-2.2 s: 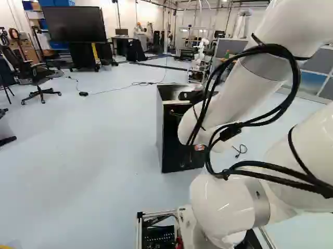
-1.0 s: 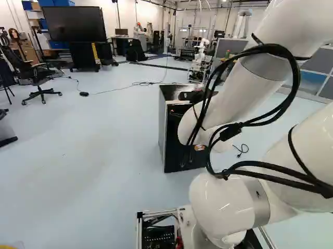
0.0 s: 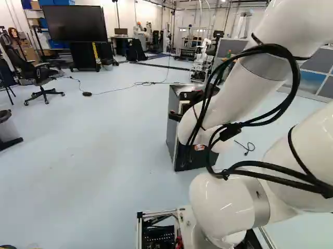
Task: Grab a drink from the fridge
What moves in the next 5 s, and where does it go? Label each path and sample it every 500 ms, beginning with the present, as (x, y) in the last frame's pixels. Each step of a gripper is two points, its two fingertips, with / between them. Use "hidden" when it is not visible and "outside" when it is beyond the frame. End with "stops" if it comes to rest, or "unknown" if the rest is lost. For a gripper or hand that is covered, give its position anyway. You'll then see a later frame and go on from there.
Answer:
gripper: (171, 112)/(194, 111) (171, 112)/(194, 111) (171, 112)/(193, 111) (167, 111)/(190, 110) (161, 109)/(184, 108) (156, 108)/(178, 107) (156, 108)/(176, 108) (162, 108)/(180, 110) (169, 107)/(183, 112) (174, 107)/(186, 113) (178, 106)/(189, 114)

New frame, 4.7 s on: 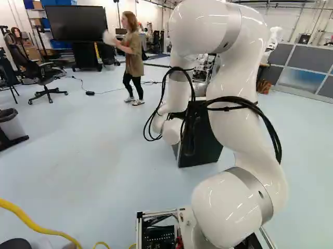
black mini fridge door: (206, 133) (206, 133) (206, 133) (206, 133) (206, 133) (206, 133) (206, 133) (207, 135) (212, 142) (214, 143) (215, 145)
gripper: (176, 107)/(187, 114) (179, 106)/(189, 114) (182, 105)/(191, 113) (184, 104)/(193, 112) (186, 104)/(194, 111) (187, 104)/(195, 111) (188, 104)/(195, 110) (189, 106)/(197, 113) (194, 112)/(201, 118) (196, 112)/(203, 119) (198, 113)/(206, 119)

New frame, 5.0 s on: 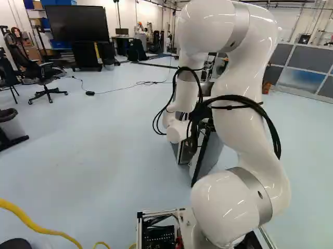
black mini fridge door: (215, 145) (224, 147) (232, 148) (239, 150) (245, 148) (249, 147) (250, 147) stops
gripper: (198, 113)/(206, 119) (205, 112)/(213, 119) (211, 112)/(221, 119) (218, 112)/(228, 119) (221, 111)/(231, 118) (224, 110)/(235, 117) (228, 107)/(239, 114) (232, 105)/(242, 112) (235, 104)/(245, 111) (238, 103)/(248, 109) (242, 102)/(252, 108)

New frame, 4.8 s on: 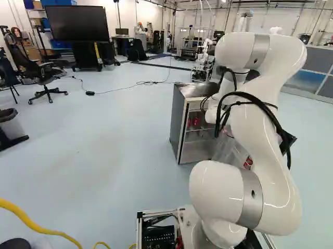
black mini fridge door: (250, 147) (254, 145) (258, 144) stops
gripper: (240, 102)/(250, 108) (244, 102)/(254, 108) (247, 102)/(257, 108) (242, 103)/(254, 110) (234, 104)/(248, 110) (222, 105)/(240, 110) (211, 107)/(230, 111) (201, 109)/(221, 111) (195, 114)/(215, 114) (192, 118)/(212, 117) (194, 121)/(213, 120)

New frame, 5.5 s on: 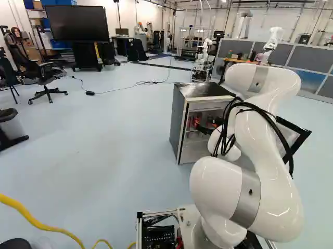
gripper: (196, 125)/(214, 123) (196, 128)/(214, 126) (195, 130)/(212, 128) (193, 129)/(210, 127) (192, 129)/(209, 127) (192, 130)/(208, 128) (193, 129)/(209, 127) (193, 127)/(208, 125) (192, 126)/(207, 124) (190, 125)/(206, 124) (190, 124)/(204, 123)

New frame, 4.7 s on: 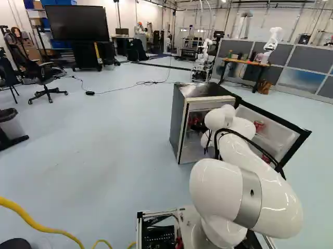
red soda can: (196, 121) (196, 121) (197, 121) (198, 121) (198, 120) (200, 120) (201, 120) (202, 121) (204, 121) (208, 121) (211, 118)
gripper: (190, 125)/(205, 123) (190, 124)/(204, 122) (194, 123)/(201, 122) (194, 122)/(202, 121) (195, 122)/(202, 121) (196, 122)/(204, 121) (197, 123)/(205, 121) (198, 123)/(206, 121) (200, 123)/(209, 121) (203, 122)/(212, 121) (207, 119)/(216, 118)

